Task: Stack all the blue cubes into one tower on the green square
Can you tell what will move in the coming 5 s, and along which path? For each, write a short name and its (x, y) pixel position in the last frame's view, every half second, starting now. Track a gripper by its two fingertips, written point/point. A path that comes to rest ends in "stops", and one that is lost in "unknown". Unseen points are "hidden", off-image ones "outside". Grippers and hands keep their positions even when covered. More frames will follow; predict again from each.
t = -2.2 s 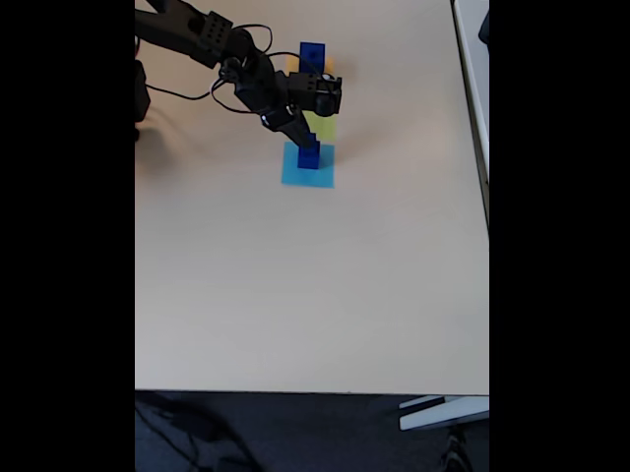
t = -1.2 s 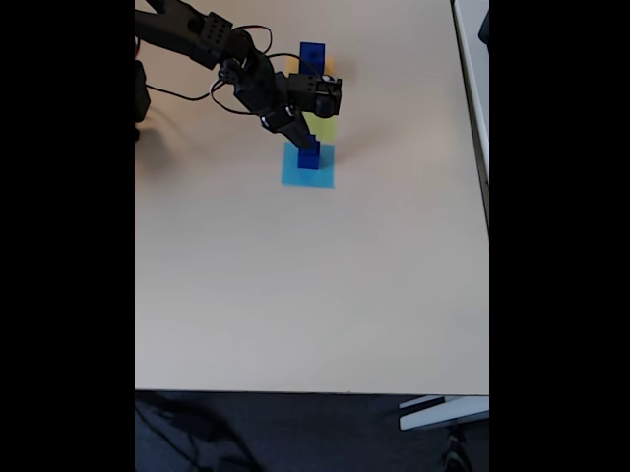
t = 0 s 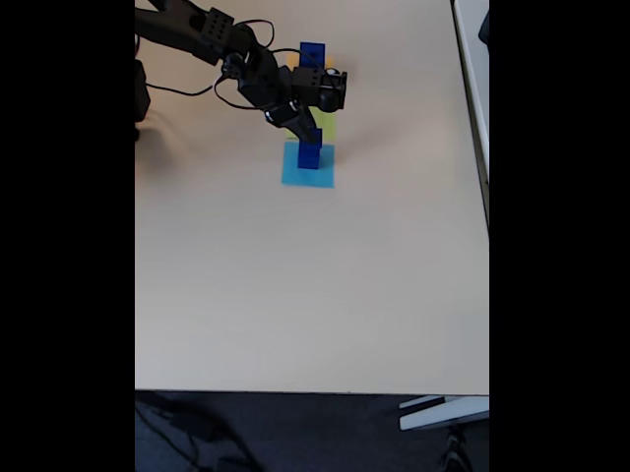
gripper: (318, 131)/(318, 139) (315, 133)/(315, 141) (313, 135)/(313, 142) (313, 136)/(313, 147) (314, 136)/(314, 151) (338, 118)/(341, 140) (355, 27)/(362, 46) (324, 31)/(328, 50) (318, 42)/(320, 61) (317, 44)/(319, 63) (317, 49)/(320, 70)

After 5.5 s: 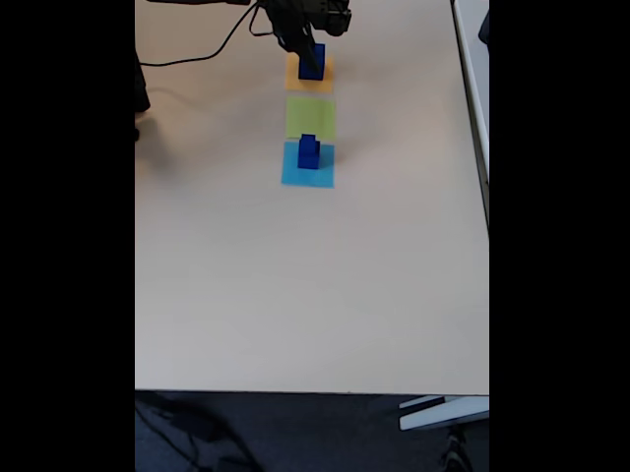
tiny blue cube: (313, 54) (313, 54) (313, 54) (313, 55) (314, 56) (316, 61) (324, 78) (319, 104) (316, 118) (313, 129) (311, 133)
gripper: (317, 50)/(320, 70) (317, 52)/(320, 73) (316, 54)/(319, 74) (317, 57)/(319, 68) (317, 57)/(318, 60) (319, 62)/(320, 64) (329, 77)/(329, 79) (322, 105)/(322, 107) (319, 119)/(319, 121) (315, 126)/(316, 128) (313, 130)/(313, 132)

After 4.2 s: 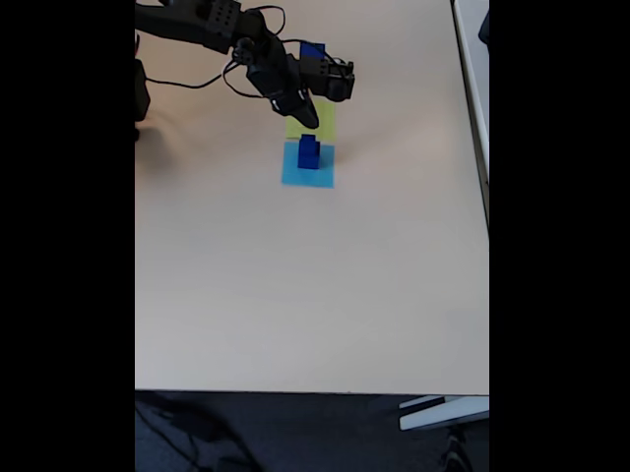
tiny blue cube: (315, 123) (311, 133) (310, 134) stops
gripper: (318, 121)/(318, 123) (314, 129)/(314, 132) (312, 132)/(312, 134) (312, 134)/(312, 136) (311, 134)/(311, 137) (312, 135)/(312, 140) (317, 133)/(317, 143) (341, 93)/(344, 112) (335, 48)/(339, 77) (326, 37)/(327, 67) (326, 41)/(327, 68)

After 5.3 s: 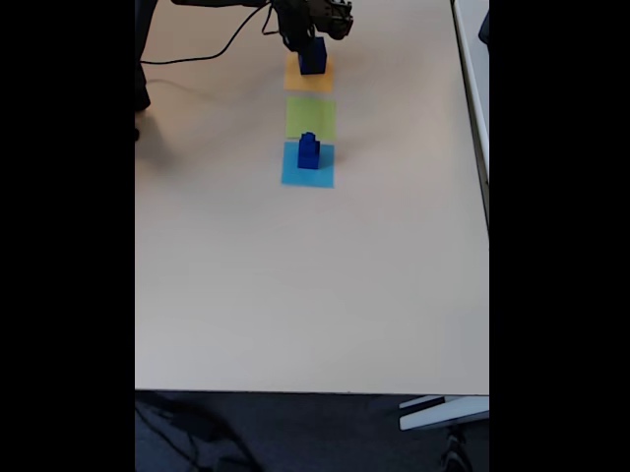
large blue cube: (312, 56) (318, 59) (322, 75) (317, 98) (314, 101) (312, 103) (313, 104) (311, 105) stops
gripper: (318, 49)/(320, 73) (320, 51)/(323, 69) (330, 62)/(333, 80) (322, 94)/(323, 112) (319, 94)/(320, 112) (321, 95)/(323, 113) (319, 95)/(320, 114) (314, 102)/(314, 121) (314, 102)/(314, 121) (313, 102)/(314, 126) (323, 96)/(327, 122)

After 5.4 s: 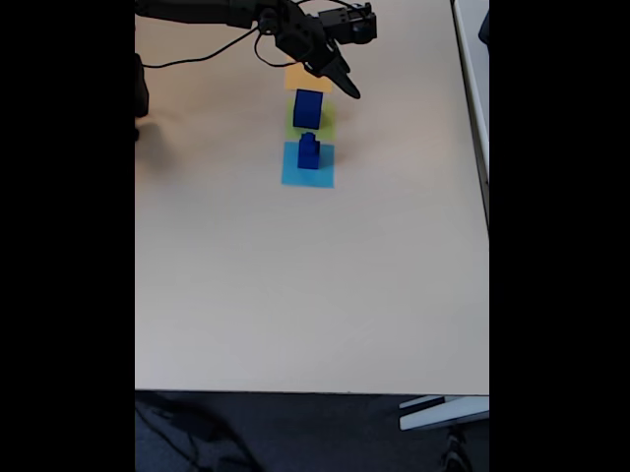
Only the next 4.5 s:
gripper: (352, 74)/(361, 97) (343, 102)/(347, 121) (326, 115)/(329, 132) (312, 125)/(313, 142) (311, 128)/(312, 144) (312, 131)/(313, 146) (312, 133)/(313, 146) (312, 133)/(312, 141) stops

